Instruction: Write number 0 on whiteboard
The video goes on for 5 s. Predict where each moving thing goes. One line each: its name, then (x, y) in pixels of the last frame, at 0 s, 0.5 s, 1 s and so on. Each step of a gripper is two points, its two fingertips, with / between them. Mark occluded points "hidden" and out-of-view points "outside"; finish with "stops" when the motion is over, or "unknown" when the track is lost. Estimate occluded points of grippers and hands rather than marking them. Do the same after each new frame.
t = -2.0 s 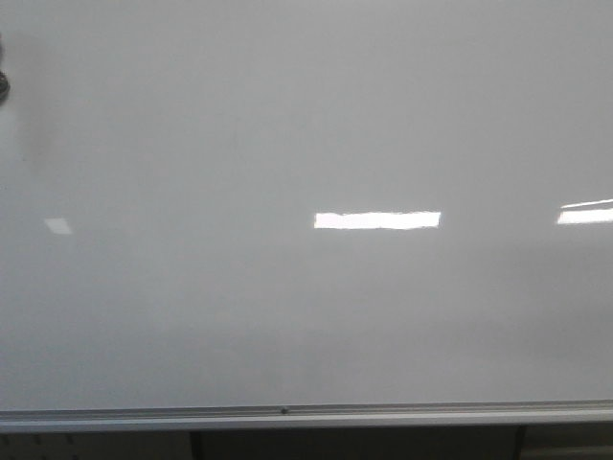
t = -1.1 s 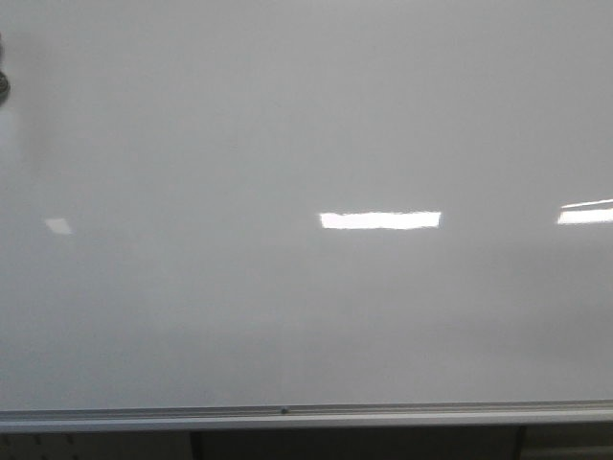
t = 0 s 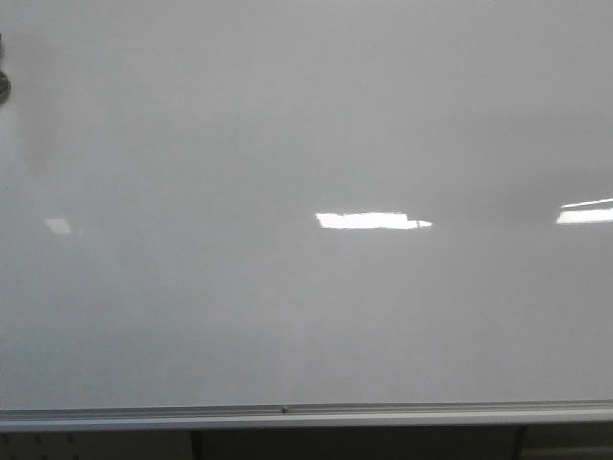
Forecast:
marker with taped magnet: (1, 88) (1, 88) (1, 88) hidden hidden (0, 77) (11, 64) (126, 104) (182, 116) (189, 115) (230, 131)
left gripper: outside outside outside outside (40, 75)/(53, 129) (41, 77)/(28, 129) (38, 69)/(20, 119) (103, 169)/(106, 167) (137, 212)/(151, 190) (142, 215)/(157, 192) (142, 215)/(158, 192)
right gripper: outside outside outside outside outside outside outside outside (512, 11)/(479, 0) (358, 68)/(313, 8) (292, 113)/(251, 40)

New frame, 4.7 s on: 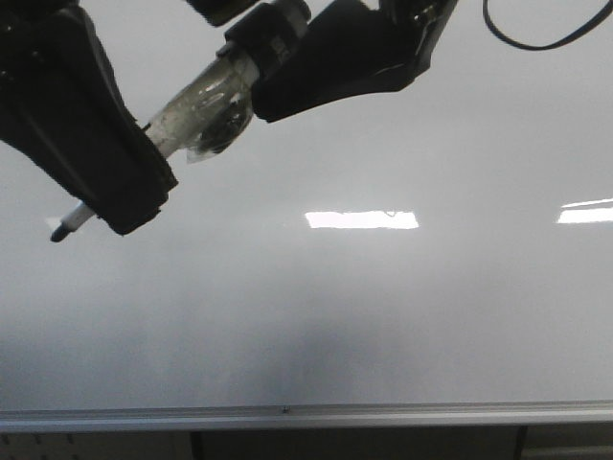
marker with taped magnet: (189, 115) (266, 145) (344, 174) (435, 192) (507, 89) (461, 10) (424, 9) (428, 26) (445, 26) (451, 14) (456, 3)
right gripper: (262, 103)/(209, 13) (318, 121)/(288, 63) (375, 139)/(368, 113) (447, 148)/(458, 148) outside outside outside (428, 0)/(438, 0) (438, 0)/(450, 0) outside outside

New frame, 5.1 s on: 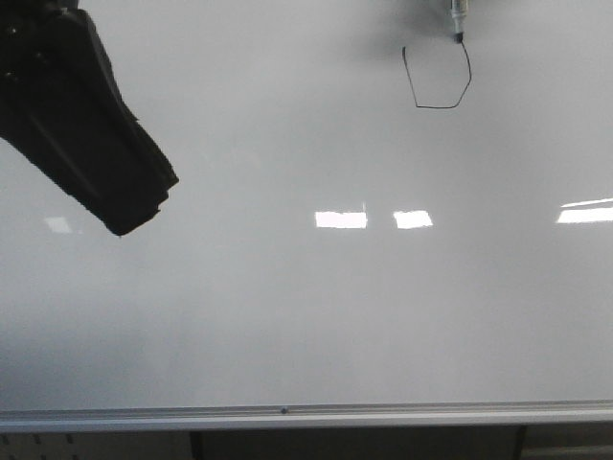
marker with taped magnet: (458, 0) (415, 0) (372, 0) (384, 22) (323, 37) (263, 37) (227, 62) (178, 108) hidden hidden hidden
left gripper: (143, 215)/(159, 192) (143, 215)/(159, 192) (143, 215)/(159, 192) (171, 187)/(174, 189) (229, 115)/(215, 158) (264, 75)/(249, 121) (223, 117)/(219, 132) (147, 186)/(156, 171) outside outside outside

